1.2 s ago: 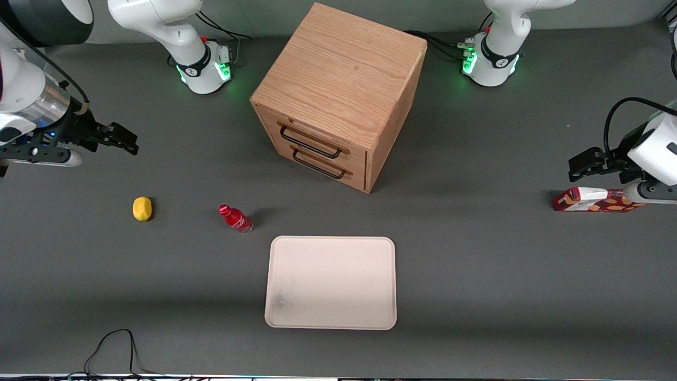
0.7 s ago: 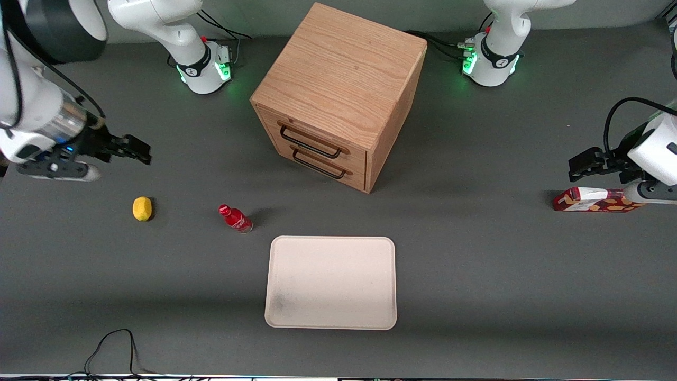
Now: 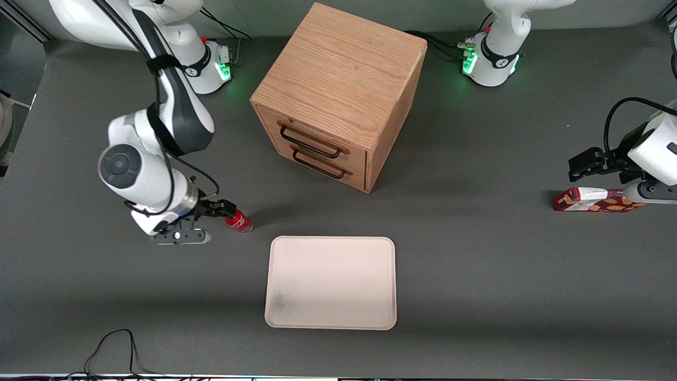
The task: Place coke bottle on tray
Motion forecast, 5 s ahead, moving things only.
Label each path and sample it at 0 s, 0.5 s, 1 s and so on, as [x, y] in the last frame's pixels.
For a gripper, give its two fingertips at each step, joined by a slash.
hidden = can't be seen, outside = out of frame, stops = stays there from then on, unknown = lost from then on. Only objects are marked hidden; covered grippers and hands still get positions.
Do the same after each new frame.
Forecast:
red coke bottle: [236, 219] [236, 219] [236, 219] [230, 225] [231, 250] [248, 285] [269, 302] [272, 305] [276, 307] [279, 310] [279, 312]
gripper: [200, 218]/[232, 217] [212, 218]/[243, 216] [221, 216]/[237, 215] [220, 220]/[230, 220] [200, 242]/[212, 241] [229, 282]/[240, 281] [253, 297]/[264, 296] [259, 298]/[270, 297] [249, 299]/[279, 297] [227, 291]/[260, 290] [145, 207]/[179, 211]

